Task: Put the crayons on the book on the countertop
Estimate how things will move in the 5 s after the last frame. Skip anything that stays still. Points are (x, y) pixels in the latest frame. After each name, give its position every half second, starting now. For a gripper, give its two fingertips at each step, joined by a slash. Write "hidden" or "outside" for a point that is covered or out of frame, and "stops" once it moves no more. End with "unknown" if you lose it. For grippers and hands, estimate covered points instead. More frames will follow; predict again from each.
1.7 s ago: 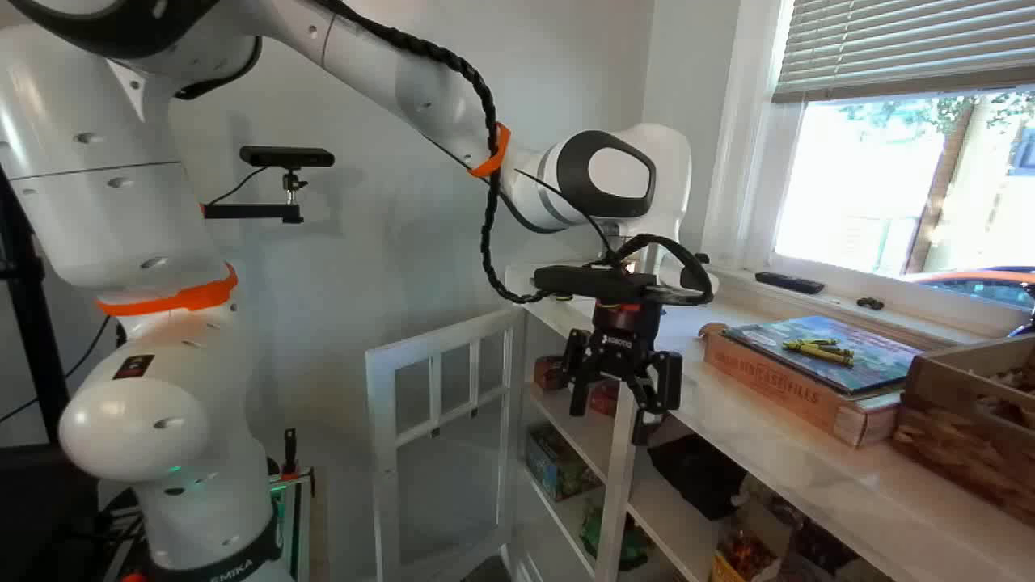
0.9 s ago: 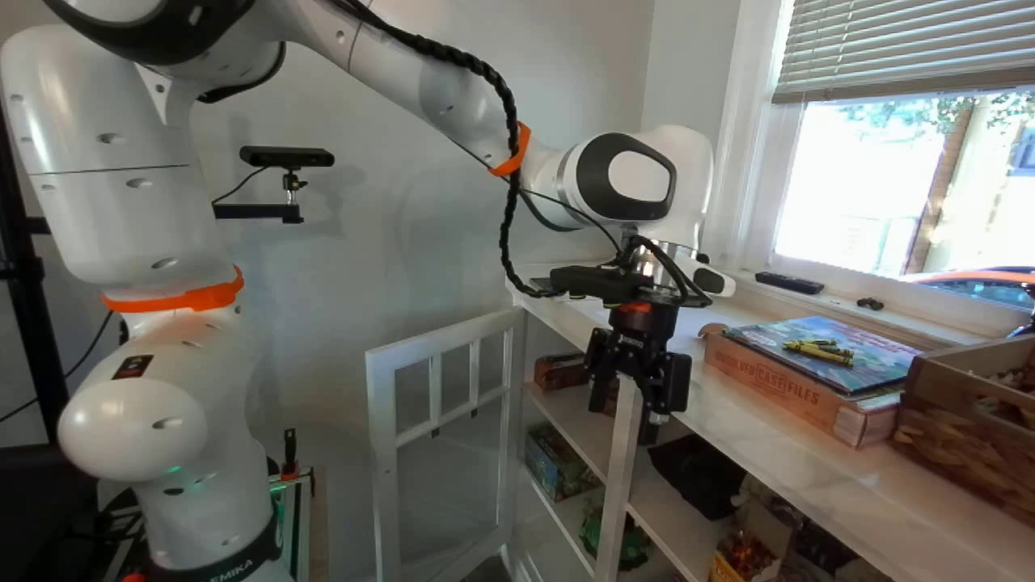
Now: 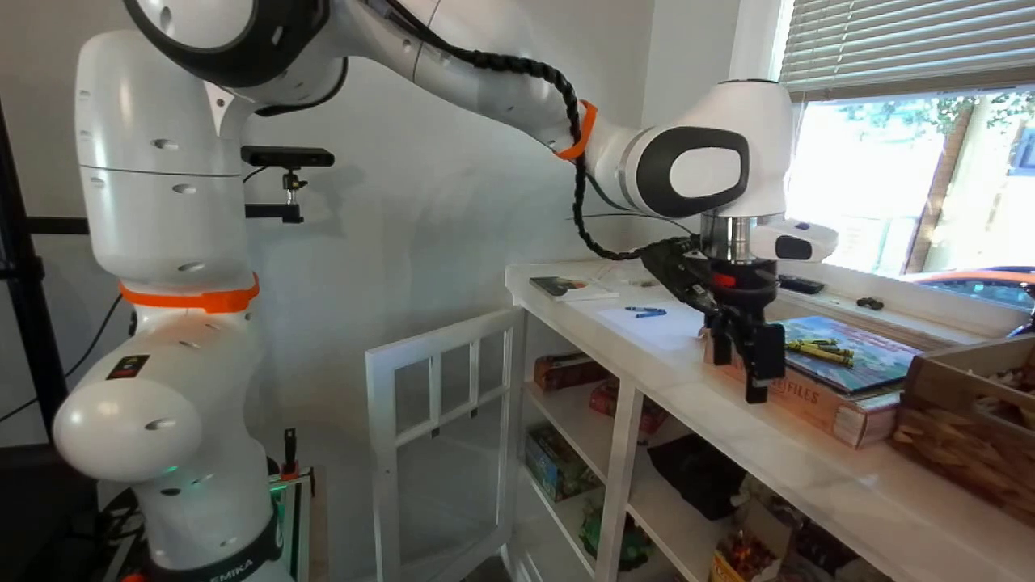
gripper: (755, 404)/(722, 369) (776, 398)/(742, 364) (814, 385)/(773, 351) (842, 377)/(800, 341) (845, 384)/(811, 346) (845, 378)/(811, 344) (847, 365)/(813, 335) (863, 381)/(825, 353) (872, 377)/(834, 348) (870, 382)/(834, 354) (866, 376)/(847, 361)

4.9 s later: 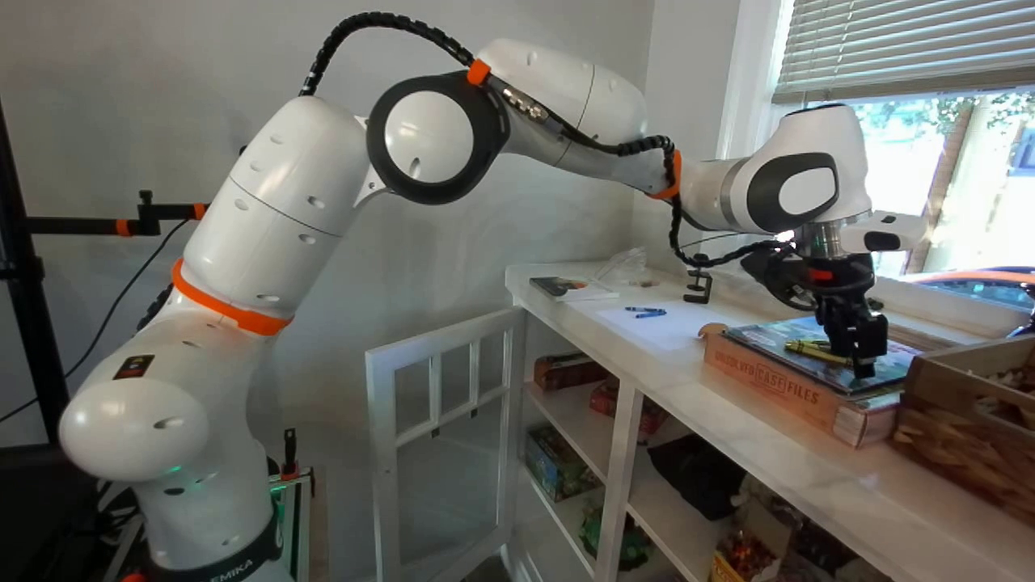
yellow crayon: (818, 354) (819, 357) (819, 361) (815, 359) (791, 338) (758, 314) (709, 312) (672, 323) (660, 334) stops
gripper: (868, 378)/(844, 359) (865, 376)/(846, 361) (850, 379)/(829, 360) (836, 370)/(833, 367) (822, 360)/(820, 358) (776, 316)/(773, 314) (720, 315)/(717, 313) (686, 326)/(683, 323) (670, 340)/(667, 338) (668, 341)/(664, 338) (681, 342)/(660, 325)

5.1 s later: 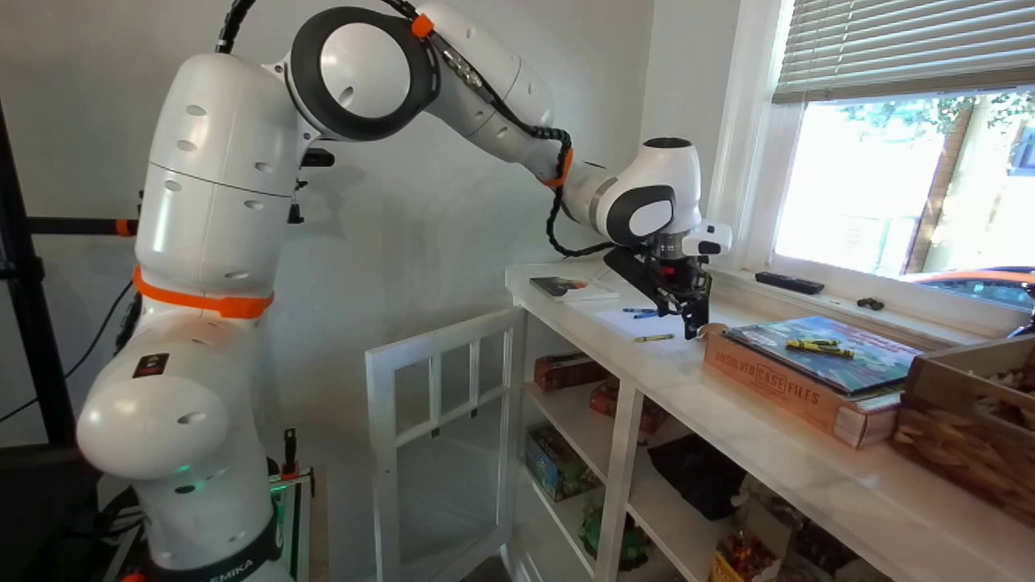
yellow crayon: (826, 349) (826, 349) (826, 349) (826, 349) (826, 349) (826, 349) (826, 349) (827, 350) (824, 346) (815, 334) (806, 322)
gripper: (690, 338)/(665, 318) (749, 320)/(712, 300) (811, 329)/(772, 309) (840, 350)/(804, 328) (859, 363)/(823, 338) (864, 365)/(830, 338) (868, 368)/(833, 342) (868, 368)/(837, 346) (859, 364)/(849, 358) (853, 362)/(849, 360) (843, 336)/(839, 333)

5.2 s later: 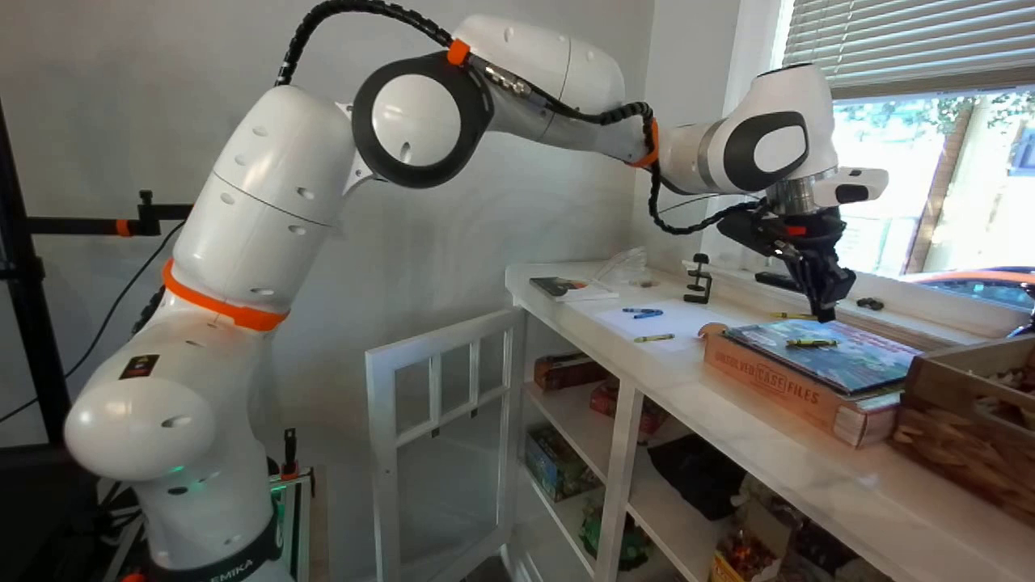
yellow crayon: (796, 315) (742, 314) (691, 316) (667, 330) (657, 339) stops
yellow-green crayon: (812, 343) (812, 343) (812, 343) (812, 343) (812, 343) (812, 343) (813, 343) (828, 348) (863, 363) (896, 378) (930, 396)
blue picture book: (823, 351) (823, 351) (823, 351) (823, 351) (823, 351) (823, 351) (826, 352) (846, 358) (857, 361) stops
orange game box: (813, 380) (813, 380) (813, 380) (813, 380) (813, 380) (813, 380) (816, 381) (839, 390) (854, 394) stops
brown wooden crate: (975, 422) (975, 422) (975, 422) (975, 422) (975, 422) (975, 422) (976, 423) (989, 429) (999, 433) stops
gripper: (829, 322)/(825, 320) (768, 321)/(764, 318) (712, 319)/(708, 316) (681, 330)/(678, 328) (674, 341)/(670, 339) (678, 347)/(669, 340) (691, 351)/(663, 331) (715, 349)/(683, 327) (744, 339)/(711, 319) (773, 331)/(739, 312) (843, 339)/(804, 319)

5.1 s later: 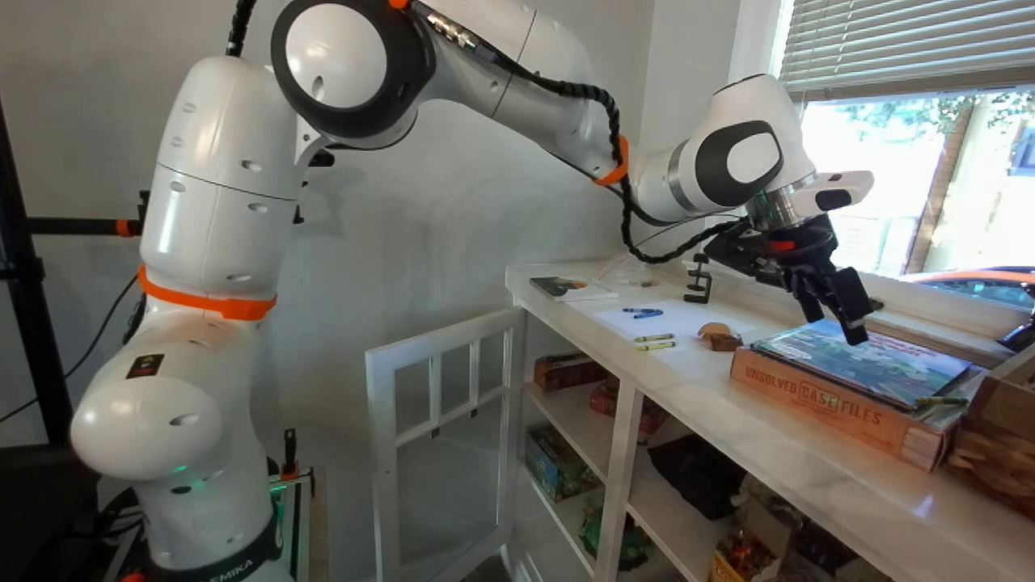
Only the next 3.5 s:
gripper: (860, 343)/(818, 323) (911, 371)/(863, 348) (942, 389)/(891, 364) (951, 397)/(901, 369) (949, 394)/(902, 366) (921, 373)/(878, 347) (837, 335)/(800, 310) (768, 315)/(731, 292)

